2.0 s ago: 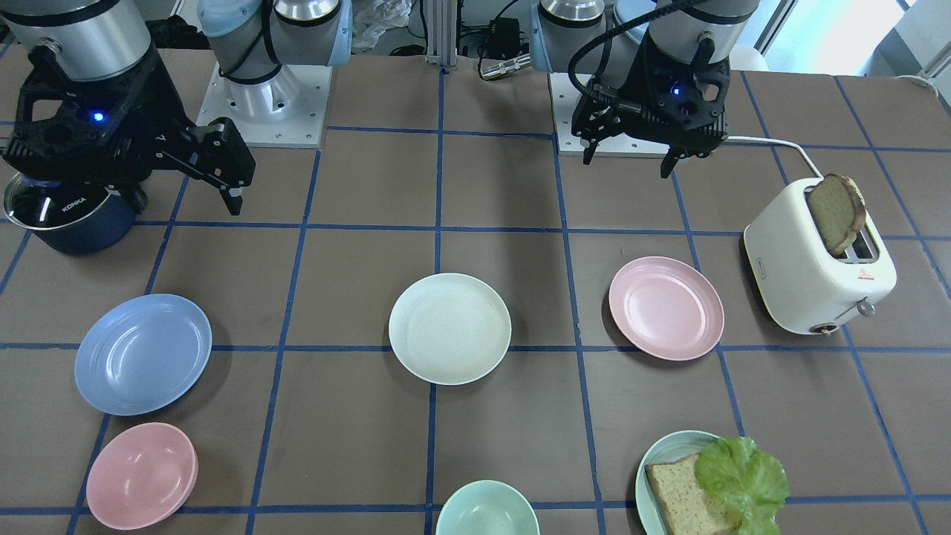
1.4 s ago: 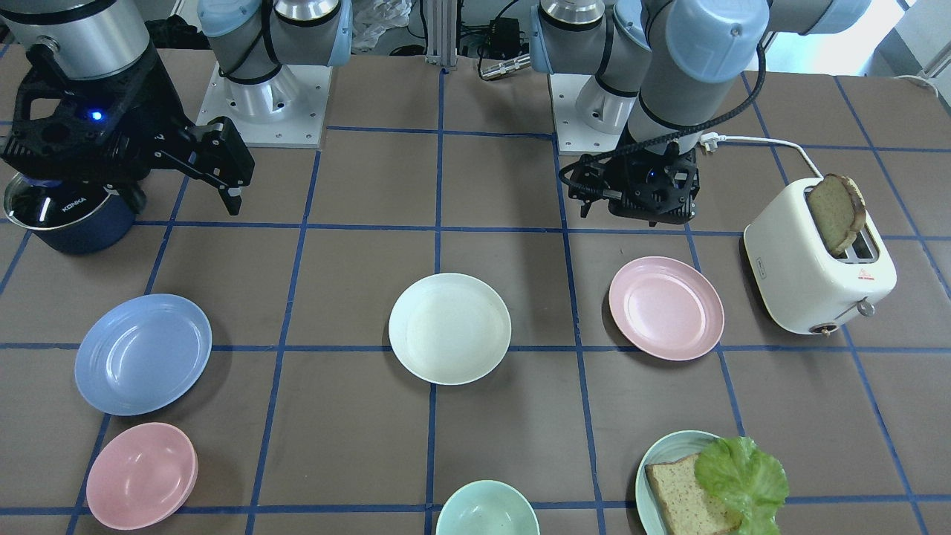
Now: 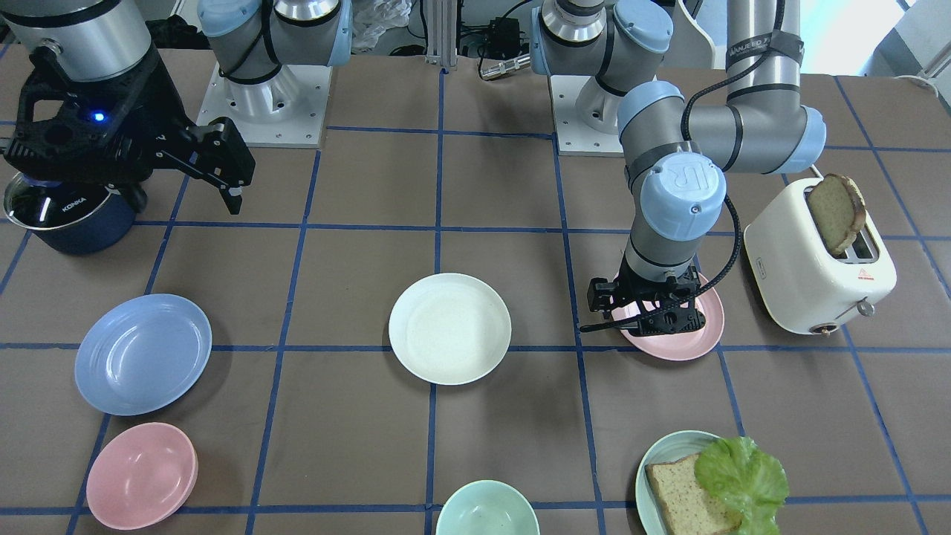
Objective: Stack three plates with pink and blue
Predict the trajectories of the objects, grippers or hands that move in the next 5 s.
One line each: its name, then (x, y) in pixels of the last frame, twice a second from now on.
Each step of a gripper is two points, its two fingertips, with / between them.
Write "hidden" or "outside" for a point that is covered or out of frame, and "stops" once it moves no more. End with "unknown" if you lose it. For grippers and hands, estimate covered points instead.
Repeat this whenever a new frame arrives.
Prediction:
pink plate: (666, 308) (666, 308) (666, 308) (666, 308) (666, 308) (666, 308) (666, 308) (666, 308) (668, 312) (676, 325) (660, 332)
robot's left gripper: (662, 305)/(608, 312) (647, 314)/(601, 319) (640, 322)/(608, 326) (633, 324)/(616, 326) (625, 326)/(625, 326) (623, 326)/(623, 326) (623, 326)/(618, 326) (631, 324)/(608, 327) (628, 324)/(611, 327) (623, 326)/(621, 326) (605, 329)/(602, 330)

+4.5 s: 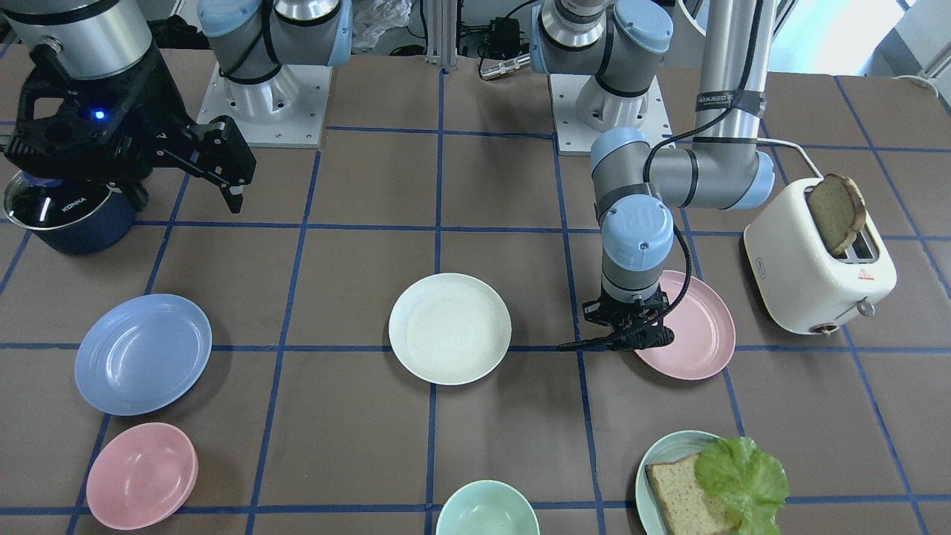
pink plate: (676, 325) (660, 332) (643, 339) (644, 338) (645, 337) (644, 338) (644, 339) (643, 340) (613, 339) (571, 334) (511, 320)
robot's left gripper: (622, 326)/(620, 326) (604, 330)/(601, 330) (583, 331)/(581, 331) (581, 330)/(579, 330) (583, 330)/(580, 330) (583, 330)/(581, 330) (583, 330)/(580, 331) (580, 331)/(578, 331) (555, 333)/(553, 333) (509, 326)/(507, 326) (442, 304)/(439, 304)

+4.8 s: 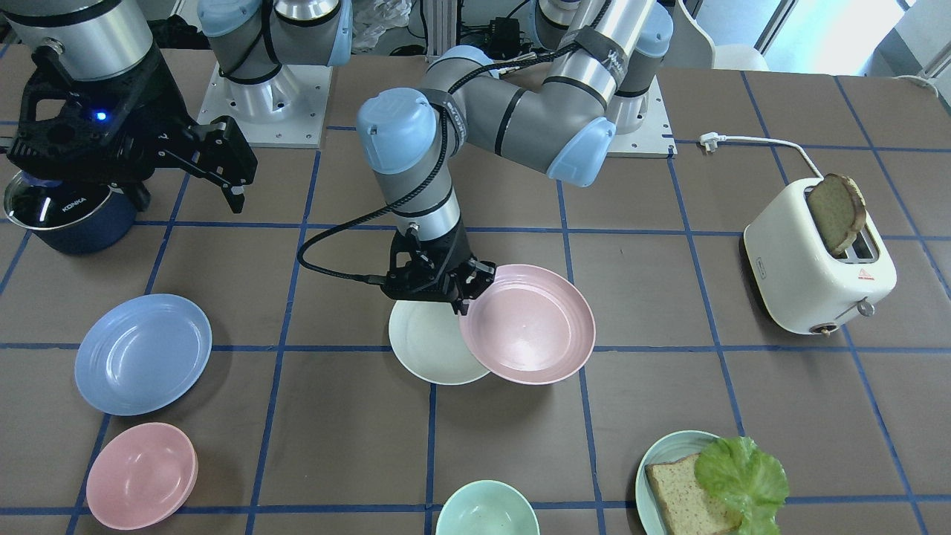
pink plate: (528, 324) (487, 313) (467, 306) (462, 305) (455, 310) (452, 316) (451, 322) stops
robot's left gripper: (466, 312)/(463, 312) (419, 299)/(417, 299) (409, 297)/(407, 297) (401, 296)/(399, 296) (399, 302)/(397, 302) (394, 312)/(392, 312) (398, 315)/(395, 315) (414, 313)/(375, 310) (434, 301)/(377, 297) (486, 287)/(421, 283) (551, 268)/(480, 264)
robot's right gripper: (238, 206)/(152, 206) (237, 206)/(150, 206) (218, 205)/(126, 204) (213, 205)/(121, 204) (214, 206)/(123, 205) (215, 206)/(124, 205) (215, 206)/(123, 205) (214, 206)/(123, 205) (206, 209)/(115, 208) (135, 212)/(44, 202) (31, 274)/outside

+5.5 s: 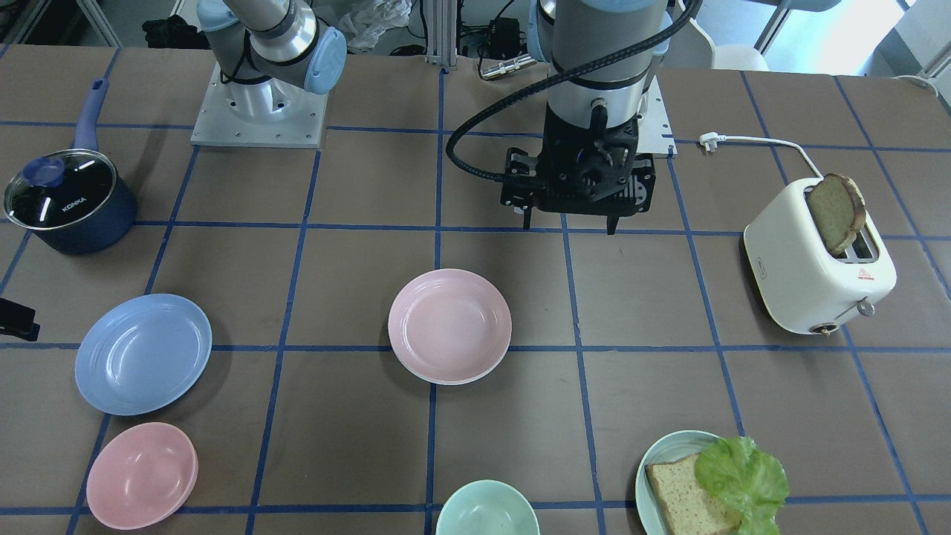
blue plate: (143, 354) (143, 354) (143, 354) (143, 357) (145, 363) (185, 363) (237, 361) (288, 360) (408, 341) (437, 334) (443, 330)
robot's left gripper: (606, 231)/(530, 227) (660, 184)/(582, 181) (677, 158)/(599, 150) (685, 139)/(611, 126) (673, 135)/(603, 123) (665, 148)/(597, 141) (660, 156)/(594, 151) (660, 165)/(595, 161) (664, 172)/(598, 168) (667, 176)/(600, 172) (667, 185)/(600, 182)
robot's right gripper: (32, 333)/outside (67, 352)/(4, 356) (92, 354)/(40, 358) (92, 357)/(67, 360) (83, 363)/(77, 363) (87, 369)/(85, 369) (124, 368)/(122, 368) (219, 360)/(217, 360) (352, 333)/(350, 334) (402, 314)/(400, 314) (401, 316)/(399, 316)

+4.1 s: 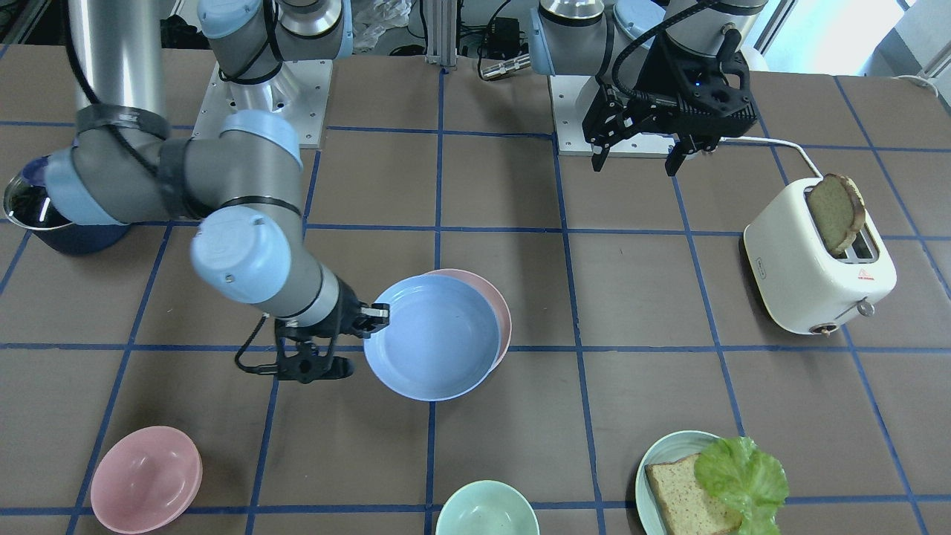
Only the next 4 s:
blue plate: (432, 337) (438, 334) (444, 330) (450, 326) stops
robot's left gripper: (665, 172)/(598, 168) (667, 178)/(600, 174) (667, 186)/(600, 183) (671, 181)/(604, 178) (675, 176)/(606, 172) (678, 189)/(608, 185) (670, 194)/(602, 191) (663, 194)/(597, 190) (659, 194)/(594, 191)
robot's right gripper: (373, 328)/(371, 328) (402, 313)/(400, 314) (399, 316)/(396, 317) (401, 319)/(360, 321) (368, 302)/(303, 302) (275, 216)/(197, 215) (257, 193)/(177, 192) stops

